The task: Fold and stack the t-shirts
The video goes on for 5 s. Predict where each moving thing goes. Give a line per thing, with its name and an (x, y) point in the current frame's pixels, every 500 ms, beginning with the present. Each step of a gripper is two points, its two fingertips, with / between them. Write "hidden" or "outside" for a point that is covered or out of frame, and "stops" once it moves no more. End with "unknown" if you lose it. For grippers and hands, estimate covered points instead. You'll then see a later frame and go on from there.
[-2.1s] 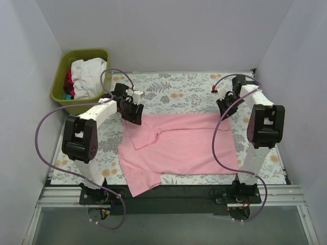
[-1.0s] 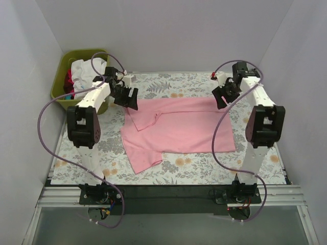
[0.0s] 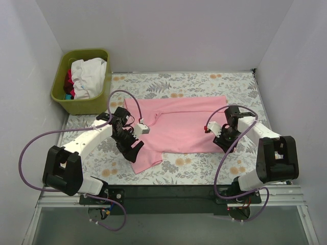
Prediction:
pink t-shirt: (175, 128) (175, 128) (175, 128) (175, 129) (174, 130) (179, 122) stops
robot's left gripper: (129, 153)/(135, 162) (131, 158)/(137, 168) (132, 160)/(136, 168) (132, 162)/(132, 163) (131, 156)/(131, 157) (130, 132)/(130, 133) (131, 126)/(132, 127) (132, 126)/(132, 127) (131, 123)/(132, 124) (125, 119)/(130, 123) (125, 136)/(132, 138)
robot's right gripper: (226, 153)/(229, 148) (229, 152)/(230, 150) (230, 150)/(230, 150) (230, 150)/(230, 150) (233, 146)/(233, 146) (233, 126)/(233, 126) (230, 123)/(230, 123) (228, 120)/(228, 120) (227, 120)/(227, 120) (226, 122)/(230, 117) (232, 126)/(237, 123)

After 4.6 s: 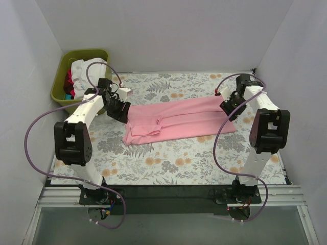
robot's left gripper: (122, 119)/(128, 123) (126, 137)/(132, 138) (128, 143)/(129, 143) (123, 142)/(128, 143) (128, 134)/(134, 134) (130, 138)/(136, 138) (134, 139)/(136, 139) (138, 124)/(138, 124) (136, 118)/(140, 117) (144, 118)/(146, 118) (152, 123)/(154, 123)
robot's right gripper: (230, 121)/(235, 116) (230, 129)/(235, 126) (232, 130)/(232, 130) (232, 132)/(234, 131) (215, 120)/(218, 118) (194, 131)/(196, 129) (197, 133)/(200, 132) (200, 136)/(202, 135) (203, 137)/(205, 135) (209, 115)/(211, 114) (208, 113)/(210, 112)

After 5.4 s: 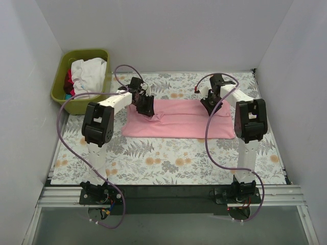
pink t-shirt: (179, 119) (179, 120) (179, 120) (177, 124) (174, 128) (172, 131) (171, 135) stops
robot's left gripper: (151, 115)/(154, 116) (148, 111)/(150, 112) (151, 122)/(153, 122) (153, 111)/(155, 111) (150, 107)/(154, 108) (149, 110)/(153, 110) (155, 102)/(159, 103) (161, 96)/(167, 96) (150, 103)/(156, 104) (146, 122)/(152, 123) (146, 126)/(151, 126)
robot's right gripper: (210, 116)/(212, 115) (211, 116)/(212, 116) (212, 117)/(212, 117) (207, 135)/(207, 135) (199, 135)/(200, 135) (197, 149)/(197, 149) (187, 161)/(187, 161) (195, 122)/(196, 122) (184, 90)/(186, 89) (168, 96)/(171, 96) (169, 97)/(172, 96)

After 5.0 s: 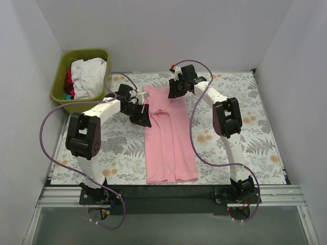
pink t-shirt: (170, 136) (170, 136) (170, 136) (170, 136) (170, 136) (170, 136) (170, 135) (170, 131) (171, 122) (170, 118) (170, 118)
robot's left gripper: (146, 126)/(151, 126) (145, 127)/(151, 127) (144, 130)/(149, 131) (144, 132)/(149, 132) (144, 132)/(149, 132) (146, 125)/(152, 126) (148, 117)/(153, 117) (150, 116)/(154, 116) (153, 104)/(157, 104) (145, 95)/(156, 96) (144, 118)/(150, 130)
robot's right gripper: (169, 97)/(172, 96) (170, 100)/(171, 99) (169, 98)/(169, 98) (172, 93)/(172, 93) (173, 90)/(173, 90) (175, 90)/(179, 89) (181, 93)/(182, 92) (181, 108)/(181, 108) (184, 96)/(184, 96) (188, 83)/(196, 77) (190, 132)/(193, 118)

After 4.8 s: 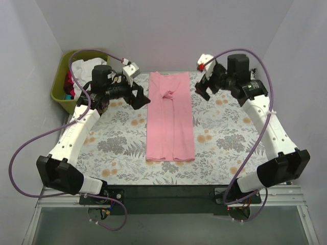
pink t-shirt: (170, 118) (170, 118) (170, 118) (170, 118) (169, 120) (168, 115) (168, 111) (167, 108) (166, 105) stops
robot's left gripper: (141, 88)/(151, 101) (146, 155)/(148, 167) (149, 153)/(150, 163) (150, 157)/(151, 158) (150, 158)/(150, 159) (149, 140)/(149, 141) (148, 121)/(149, 121) (148, 110)/(148, 111) (145, 103)/(147, 106) (138, 100)/(143, 104) (147, 117)/(151, 118)
robot's right gripper: (194, 91)/(204, 75) (191, 162)/(190, 152) (190, 163)/(190, 155) (186, 156)/(186, 156) (189, 157)/(189, 157) (187, 142)/(187, 142) (186, 120)/(186, 120) (182, 108)/(182, 108) (180, 106)/(180, 103) (184, 91)/(185, 89) (178, 114)/(178, 113)

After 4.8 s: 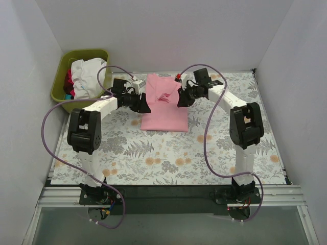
pink t-shirt: (166, 104) (165, 105) (165, 106) (165, 106) (165, 105) (166, 104) (167, 133) (167, 138) (166, 142) stops
robot's left gripper: (147, 110)/(151, 111) (147, 120)/(151, 120) (141, 122)/(145, 129) (144, 127)/(147, 135) (145, 129)/(145, 130) (146, 119)/(146, 120) (143, 124)/(144, 125) (143, 124)/(143, 125) (141, 130)/(143, 134) (154, 117)/(156, 124) (162, 123)/(164, 130)
robot's right gripper: (178, 106)/(178, 105) (179, 118)/(180, 116) (184, 120)/(185, 115) (185, 133)/(185, 127) (186, 129)/(186, 129) (191, 115)/(191, 115) (193, 127)/(193, 127) (186, 126)/(186, 126) (188, 137)/(188, 134) (180, 109)/(181, 108) (169, 123)/(169, 123)

